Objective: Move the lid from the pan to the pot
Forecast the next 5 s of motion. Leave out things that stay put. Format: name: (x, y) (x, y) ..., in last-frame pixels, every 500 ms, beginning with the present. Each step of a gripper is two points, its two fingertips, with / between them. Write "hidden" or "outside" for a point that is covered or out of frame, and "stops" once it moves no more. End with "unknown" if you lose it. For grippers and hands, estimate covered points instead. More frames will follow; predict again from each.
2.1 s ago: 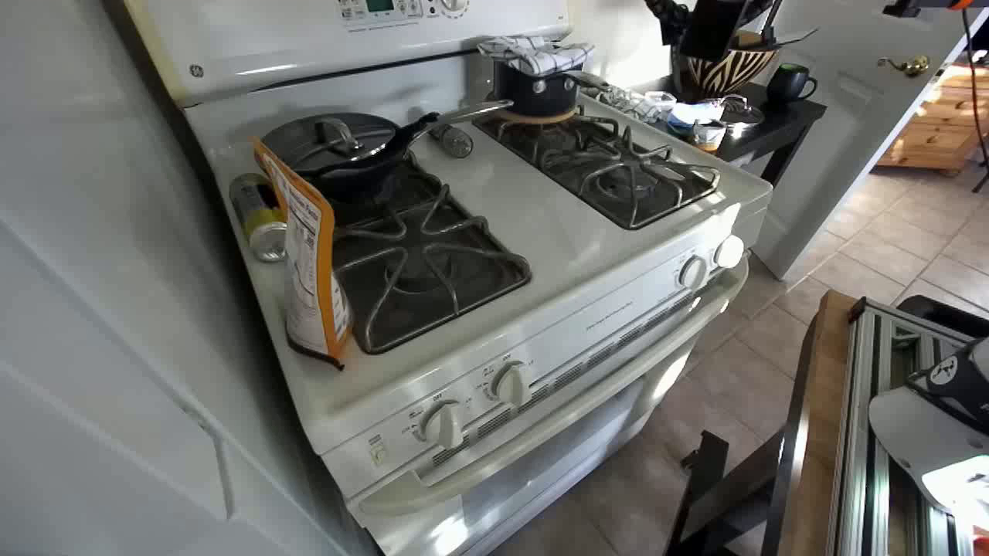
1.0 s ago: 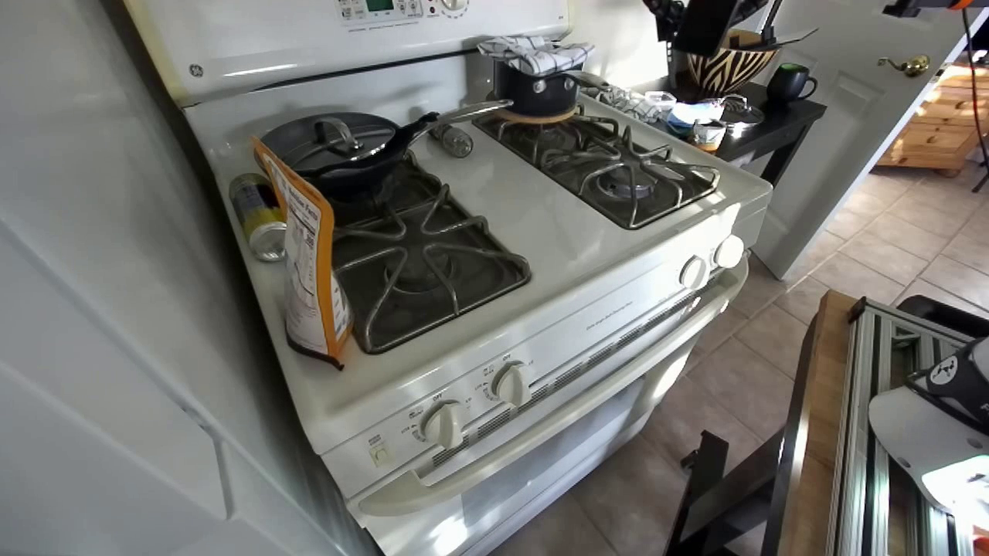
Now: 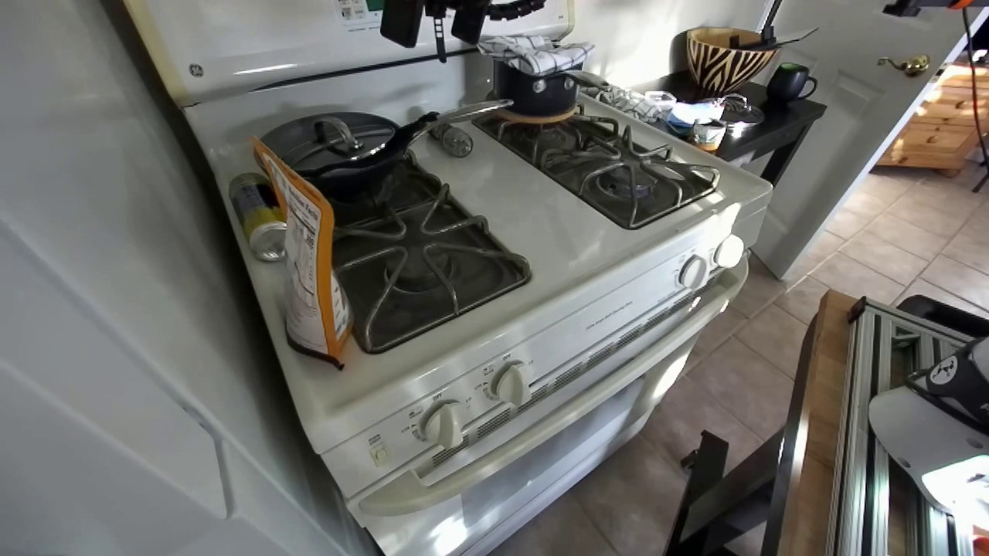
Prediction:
black robot gripper: (399, 43)/(465, 40) (387, 22)/(456, 24) (349, 8)/(443, 9) (277, 3)/(378, 9) (269, 2)/(369, 9) outside outside (312, 13)/(392, 8) (326, 63)/(396, 50) (305, 110)/(376, 95) (284, 121)/(352, 107)

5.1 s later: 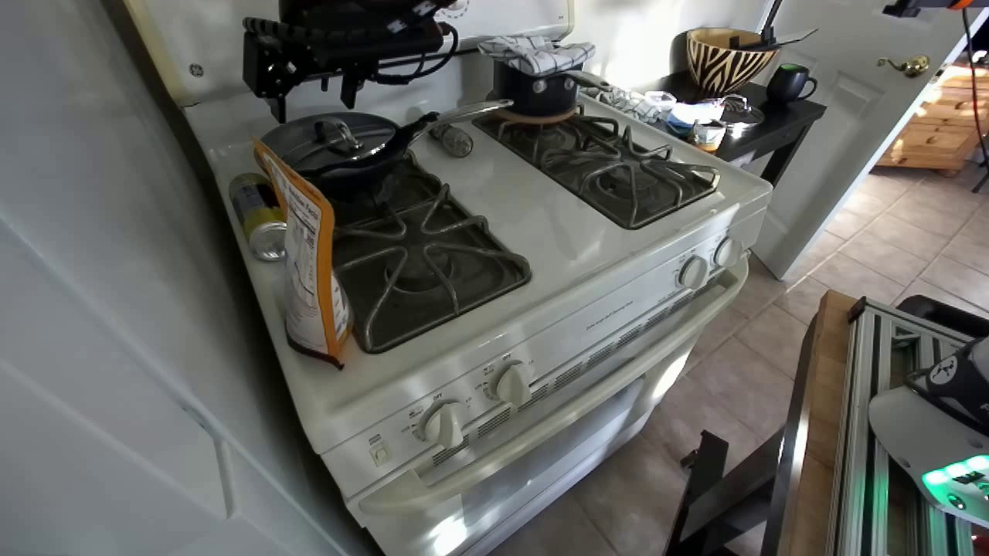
glass lid with metal handle: (342, 147) (342, 147) (332, 132) (322, 117) (316, 97) (329, 51) (352, 11) (423, 8) (463, 8) (481, 16) (514, 20)
black robot gripper: (281, 122)/(349, 108) (297, 126)/(349, 114) (299, 115)/(339, 104) (300, 102)/(328, 93) (301, 91)/(318, 83) outside outside outside outside outside (516, 11)/(525, 9)

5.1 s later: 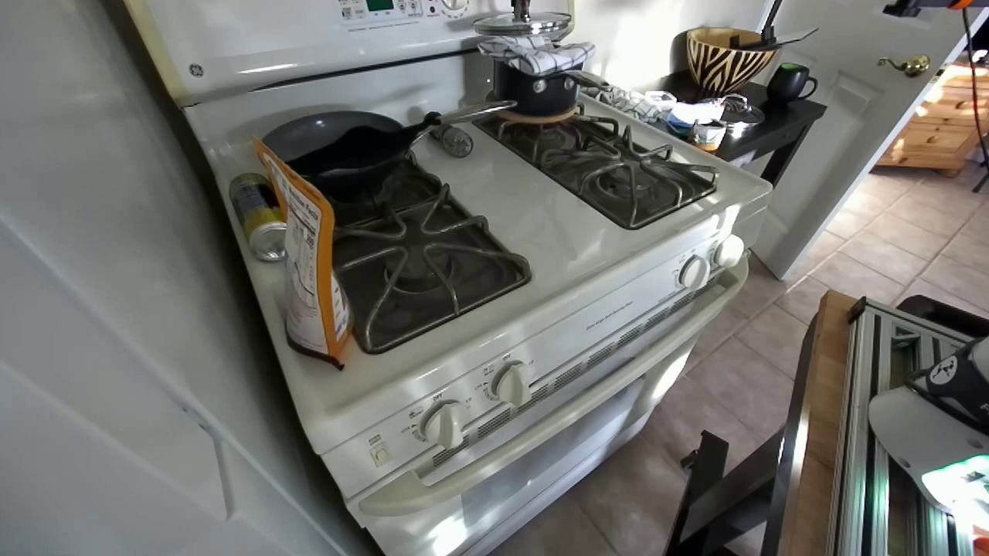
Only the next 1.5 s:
glass lid with metal handle: (522, 22) (542, 35) (533, 52) (533, 52)
black robot gripper: (516, 11)/(525, 9) (537, 25)/(547, 23) (522, 28)/(549, 28) outside

